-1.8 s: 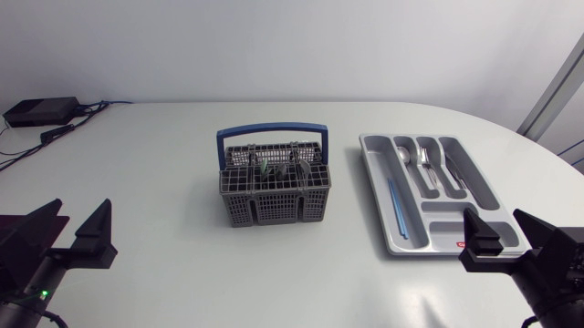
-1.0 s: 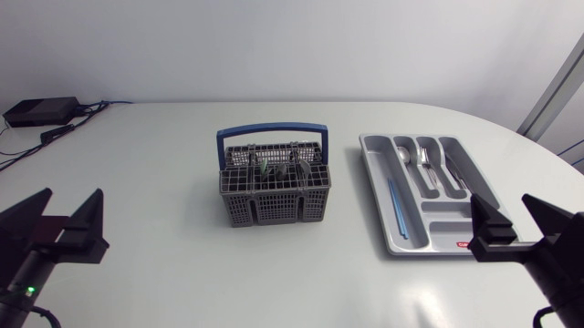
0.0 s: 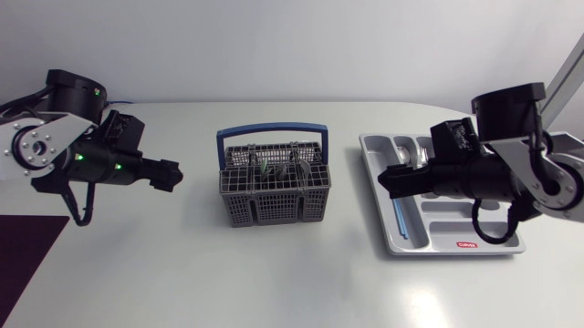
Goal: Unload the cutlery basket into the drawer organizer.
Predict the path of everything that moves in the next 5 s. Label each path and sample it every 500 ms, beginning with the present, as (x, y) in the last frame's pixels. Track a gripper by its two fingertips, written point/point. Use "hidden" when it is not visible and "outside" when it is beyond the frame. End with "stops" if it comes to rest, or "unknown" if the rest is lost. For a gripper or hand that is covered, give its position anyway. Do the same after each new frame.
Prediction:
grey cutlery basket with blue handle: (275, 180) (275, 180) (275, 180) (282, 183) (289, 188) (294, 191) stops
small metal spoon: (265, 182) (265, 182) (265, 182) (272, 186) (277, 190) (282, 193) stops
white plastic spoon: (304, 179) (304, 179) (304, 179) (312, 179) (319, 187) (324, 192) (324, 192) (324, 192) hidden (324, 192) (324, 192)
mint green utensil: (264, 173) (264, 173) (264, 173) (271, 176) (278, 179) (283, 182) stops
dark grey utensil: (281, 179) (281, 179) (281, 179) (288, 181) (294, 187) (299, 192) stops
robot's left gripper: (151, 177)/(185, 185) (194, 180)/(210, 185) (207, 178)/(218, 181) (220, 182)/(231, 185) (217, 193)/(229, 198) (219, 197)/(230, 203) (215, 182)/(227, 189) (217, 180)/(229, 188) (216, 179)/(228, 188) (224, 172)/(241, 189) (238, 177)/(261, 204)
robot's right gripper: (376, 181)/(413, 176) (350, 169)/(360, 169) (326, 170)/(332, 170) (323, 182)/(329, 181) (334, 200)/(340, 199) (321, 200)/(353, 179) (318, 200)/(340, 181) (324, 194)/(337, 182) (326, 184)/(330, 180) (337, 166)/(340, 163) (336, 185)/(361, 163)

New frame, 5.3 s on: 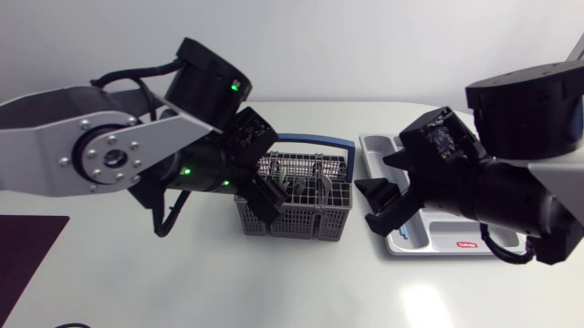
small metal spoon: (282, 193) (282, 193) hidden hidden hidden hidden hidden hidden (309, 153) (326, 165) (331, 169)
robot's left gripper: (256, 174)/(282, 203) (271, 168)/(298, 197) (265, 176)/(288, 203) (276, 179)/(286, 190) (276, 186)/(282, 194) (280, 188)/(281, 189) (279, 181)/(279, 182) (275, 159)/(276, 160) (285, 129)/(285, 130) (307, 149)/(307, 149) (312, 150)/(312, 151)
robot's right gripper: (354, 187)/(385, 163) (374, 199)/(405, 177) (367, 203)/(397, 183) (366, 207)/(396, 186) (366, 212)/(395, 192) (365, 214)/(394, 194) (365, 215)/(394, 195) (362, 216)/(390, 195) (350, 205)/(382, 178) (319, 201)/(350, 169) (312, 178)/(330, 160)

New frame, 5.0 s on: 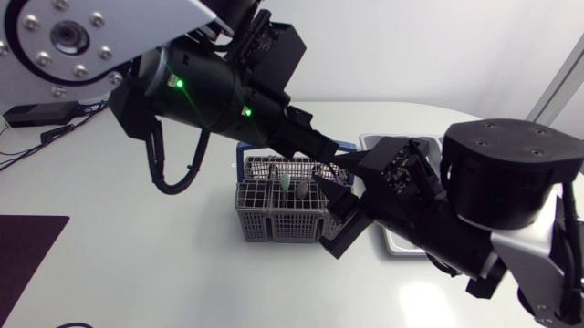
small metal spoon: (331, 169) (334, 170) (339, 172) (339, 191) (389, 215) (432, 223) (460, 228) (466, 235) (462, 243) stops
robot's left gripper: (312, 150)/(312, 151) (313, 154)/(313, 155) (314, 157)/(315, 157) (289, 131)/(312, 142) (255, 112)/(284, 121) (276, 131)/(303, 147) (288, 151)/(313, 172) (297, 171)/(318, 197) (320, 156)/(334, 195) (325, 169)/(322, 209) (329, 171)/(320, 203)
robot's right gripper: (312, 178)/(330, 160) (318, 176)/(325, 169) (328, 175)/(330, 173) (330, 195)/(331, 194) (388, 220)/(389, 219) (428, 233)/(428, 233) (462, 229)/(462, 229) (463, 244)/(462, 233) (464, 248)/(466, 210) (424, 250)/(432, 207) (392, 259)/(406, 214)

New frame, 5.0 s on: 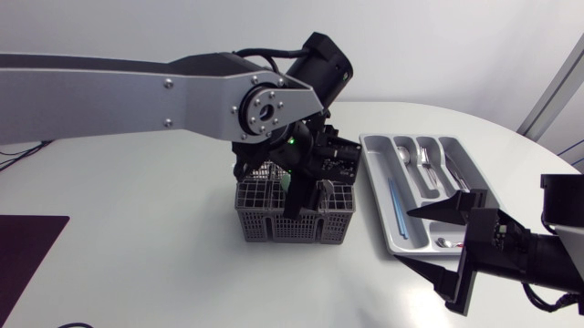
white plastic spoon: (327, 196) hidden hidden hidden hidden hidden (351, 180) (369, 199) (377, 201) (376, 203) (373, 205)
robot's left gripper: (329, 171)/(320, 203) (330, 180)/(323, 198) (329, 183)/(327, 189) (327, 186)/(326, 187) (324, 181)/(324, 181) (330, 160)/(330, 160) (335, 160)/(335, 160) (357, 183)/(357, 183) (353, 192)/(353, 192) (352, 194)/(352, 194) (349, 198)/(349, 198)
robot's right gripper: (392, 259)/(406, 214) (384, 263)/(401, 218) (385, 263)/(403, 216) (384, 269)/(401, 221) (382, 273)/(399, 224) (384, 271)/(407, 221) (387, 247)/(418, 200) (376, 226)/(410, 184) (369, 214)/(391, 187) (363, 207)/(373, 195) (366, 204)/(368, 201)

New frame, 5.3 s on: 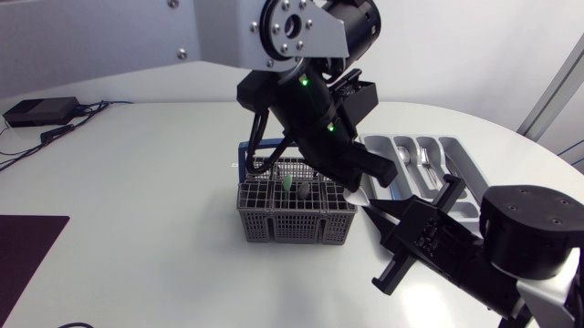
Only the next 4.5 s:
white plastic spoon: (371, 207) (390, 217) (423, 230) (458, 224) (466, 227) (465, 236) stops
robot's left gripper: (348, 194)/(354, 198) (322, 153)/(336, 159) (306, 153)/(313, 168) (307, 179)/(304, 197) (309, 183)/(302, 201) (305, 194)/(296, 210) (302, 190)/(293, 206) (289, 197)/(287, 214) (278, 187)/(282, 206) (267, 183)/(276, 200)
robot's right gripper: (363, 207)/(366, 204) (374, 219)/(376, 215) (411, 236)/(412, 233) (447, 227)/(448, 224) (459, 241)/(459, 237) (465, 231)/(464, 213) (427, 225)/(433, 201) (363, 198)/(373, 184) (321, 193)/(333, 188) (305, 192)/(318, 188)

